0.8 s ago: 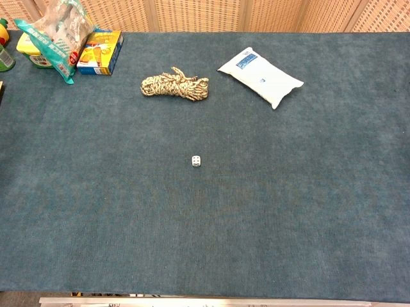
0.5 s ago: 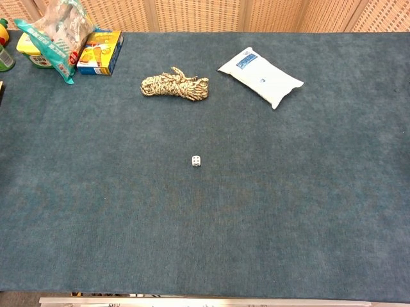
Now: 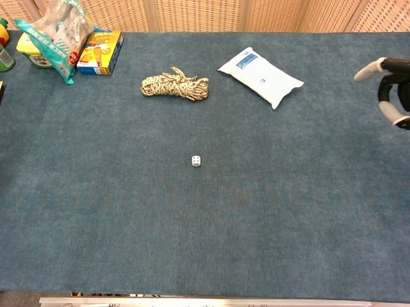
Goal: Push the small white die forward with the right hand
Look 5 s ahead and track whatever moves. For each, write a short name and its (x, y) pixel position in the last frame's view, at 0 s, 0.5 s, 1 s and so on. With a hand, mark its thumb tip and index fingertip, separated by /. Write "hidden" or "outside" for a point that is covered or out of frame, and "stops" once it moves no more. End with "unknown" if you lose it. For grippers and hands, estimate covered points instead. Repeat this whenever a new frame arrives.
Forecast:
small white die: (196, 161) (196, 161) (196, 161) (196, 161) (196, 160) (191, 149) (190, 145) (188, 144) (185, 140) stops
right robot hand: (381, 104)/(355, 79) (279, 127)/(244, 128) (241, 148)/(213, 152) (225, 159)/(201, 165) (220, 161)/(198, 167) (213, 148)/(192, 153) (214, 142)/(191, 148) (212, 143)/(191, 149) (208, 130)/(187, 135) (262, 88)/(235, 82) outside

